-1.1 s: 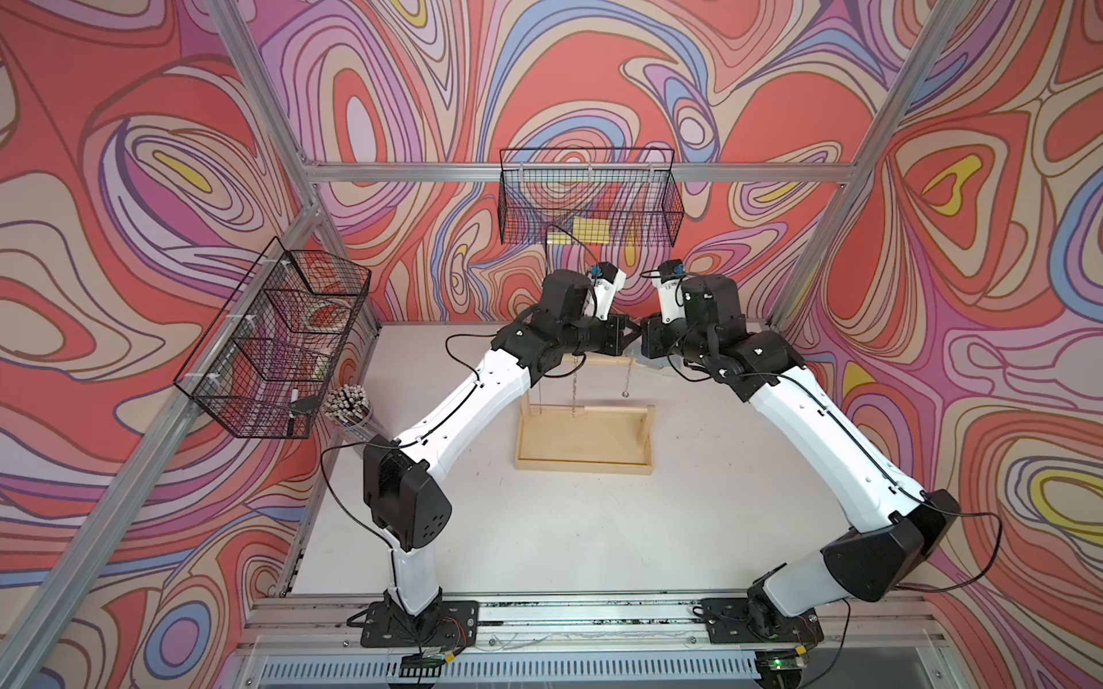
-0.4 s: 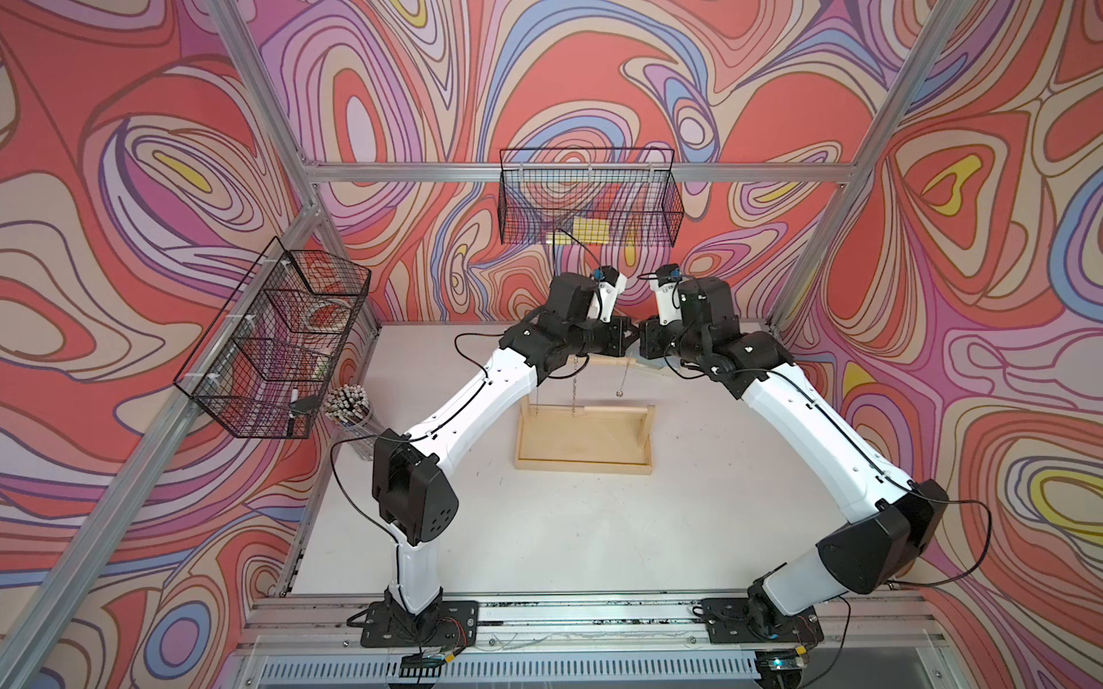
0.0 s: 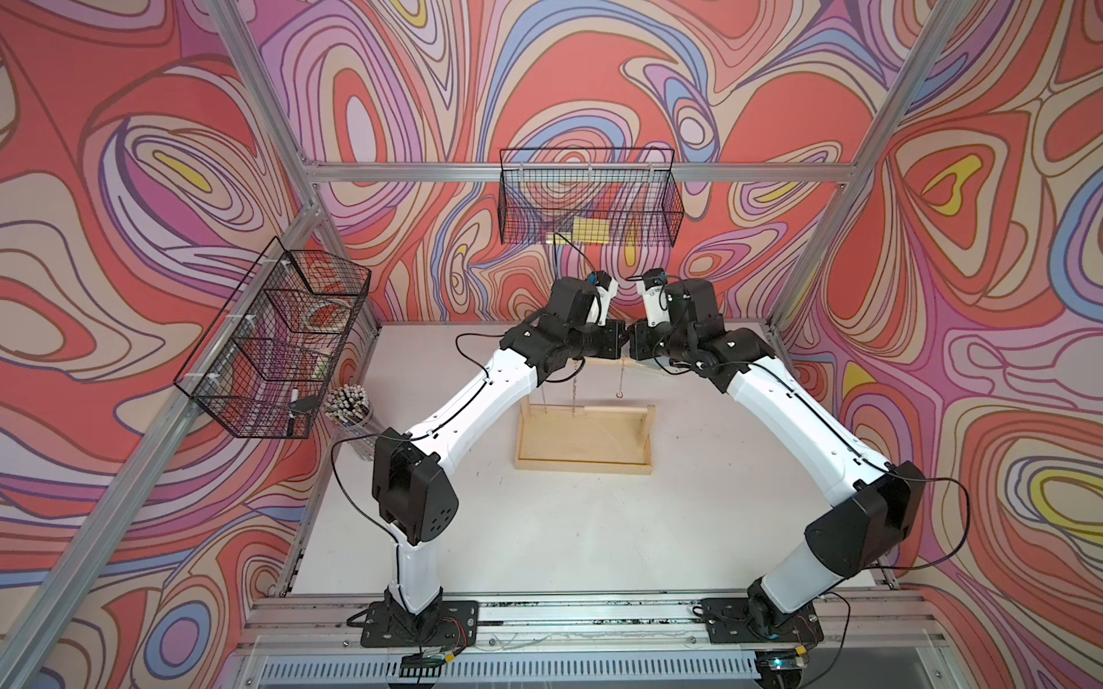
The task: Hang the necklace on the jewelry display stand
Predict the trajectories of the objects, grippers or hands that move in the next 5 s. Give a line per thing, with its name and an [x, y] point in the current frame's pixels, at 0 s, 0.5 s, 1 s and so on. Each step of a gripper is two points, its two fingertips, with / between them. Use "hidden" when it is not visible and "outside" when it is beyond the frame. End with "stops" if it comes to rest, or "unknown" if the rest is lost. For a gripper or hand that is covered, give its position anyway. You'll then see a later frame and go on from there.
robot's left gripper: [629, 337]/[630, 337] [607, 332]/[608, 332] [610, 333]/[611, 333] [611, 349]/[613, 349] [604, 342]/[622, 341] [587, 331]/[616, 332] [492, 409]/[536, 406] [454, 433]/[498, 437] [425, 428]/[468, 427] [432, 416]/[473, 418] [429, 417]/[469, 417]
robot's right gripper: [630, 330]/[630, 330] [626, 332]/[643, 329] [633, 341]/[651, 338] [636, 345]/[654, 342] [639, 345]/[657, 343] [641, 349]/[678, 344] [659, 403]/[703, 397] [699, 393]/[747, 396] [701, 409]/[744, 414] [703, 389]/[744, 395] [698, 393]/[739, 397]

